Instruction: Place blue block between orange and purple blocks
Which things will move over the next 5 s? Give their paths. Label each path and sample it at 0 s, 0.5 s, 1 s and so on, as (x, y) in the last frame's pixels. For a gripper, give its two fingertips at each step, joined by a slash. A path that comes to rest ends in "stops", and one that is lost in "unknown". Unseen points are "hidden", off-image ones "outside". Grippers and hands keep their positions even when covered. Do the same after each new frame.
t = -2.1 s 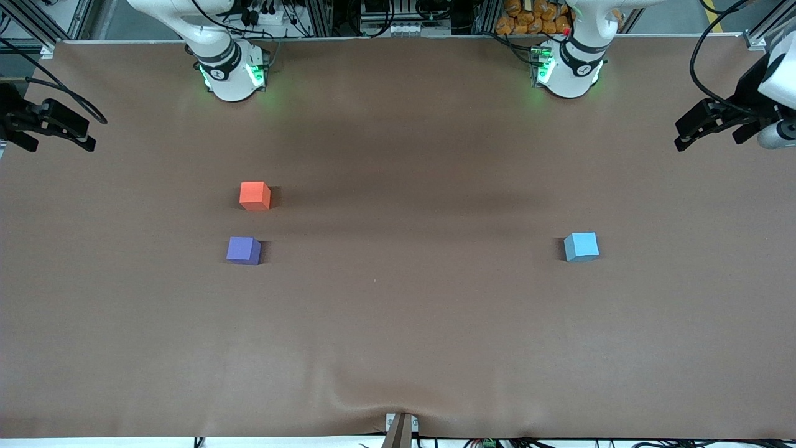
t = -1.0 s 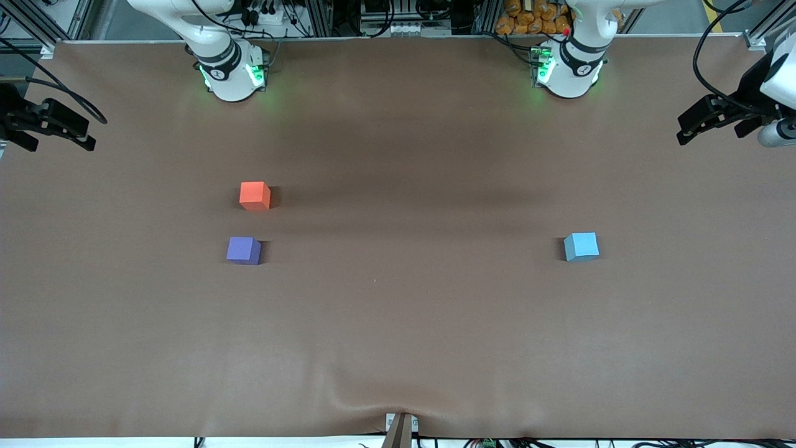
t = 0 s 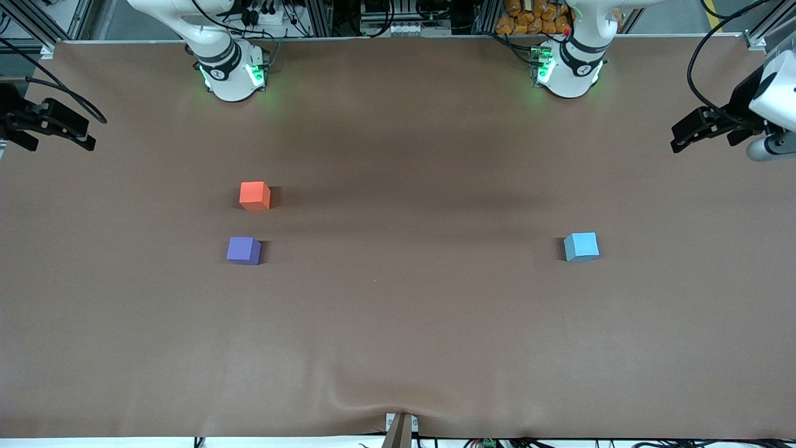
light blue block: (581, 246) (581, 246) (581, 246) (581, 246) (581, 246) (581, 246) (581, 246) (582, 247) (575, 249) (531, 252) (431, 242)
robot's left gripper: (675, 149)/(727, 142) (656, 181)/(704, 175) (630, 220)/(669, 213) (601, 231)/(636, 226) (591, 235)/(624, 231) (585, 239)/(617, 235) (577, 244)/(608, 240) (570, 247)/(601, 243) (570, 249)/(590, 247) (526, 252)/(547, 254) (415, 235)/(435, 240)

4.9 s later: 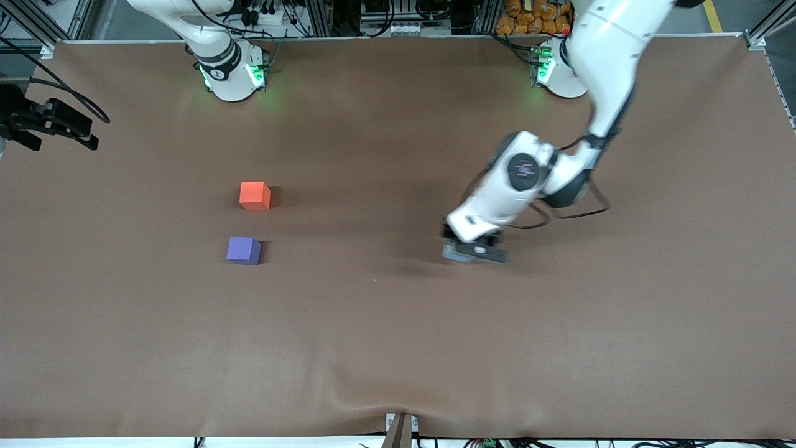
light blue block: (458, 248) (375, 228) (354, 214) stops
robot's left gripper: (447, 242)/(467, 246) (368, 222)/(387, 228) (338, 205)/(364, 211) (348, 206)/(386, 209) (498, 207)/(544, 195) (619, 191)/(666, 175) (662, 182)/(711, 170) (672, 182)/(722, 175) (670, 183)/(720, 176) stops
robot's right gripper: (42, 146)/(95, 145) (42, 146)/(95, 145) (42, 146)/(95, 145) (44, 148)/(96, 147) (98, 171)/(147, 166) (149, 168)/(198, 163) (249, 161)/(293, 163) (332, 180)/(368, 187) (337, 180)/(370, 188) (342, 195)/(374, 202) (342, 200)/(374, 207)

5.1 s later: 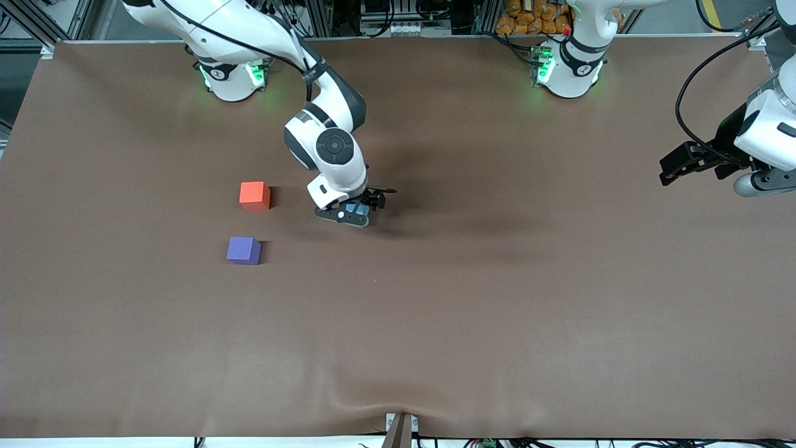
light blue block: (354, 212) (354, 212) (340, 214) (297, 221) (253, 227) (241, 227) (241, 226) (244, 225) stops
robot's right gripper: (342, 201)/(373, 207) (340, 205)/(369, 210) (345, 208)/(363, 212) (307, 208)/(326, 211) (238, 222)/(258, 222) (226, 222)/(246, 221) (228, 220)/(247, 220) (231, 221)/(250, 220) stops

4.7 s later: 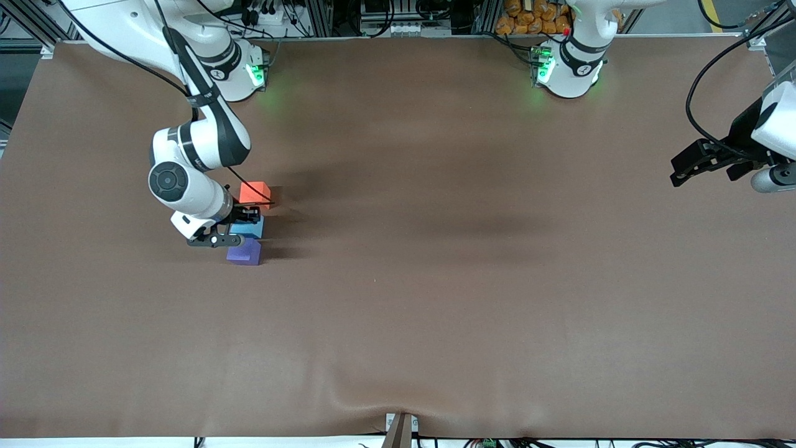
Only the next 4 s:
robot's left gripper: (675, 183)/(727, 177) (677, 183)/(729, 177) (680, 186)/(732, 180) (680, 190)/(732, 183) (680, 193)/(731, 186) (680, 193)/(732, 187) (680, 193)/(732, 187) (678, 181)/(730, 175) (669, 159)/(723, 154)
robot's right gripper: (236, 221)/(254, 220) (238, 221)/(256, 221) (233, 220)/(261, 220) (218, 216)/(253, 216) (174, 221)/(218, 219) (83, 168)/(137, 170) (64, 145)/(119, 149) (62, 137)/(117, 139) (58, 140)/(112, 142)

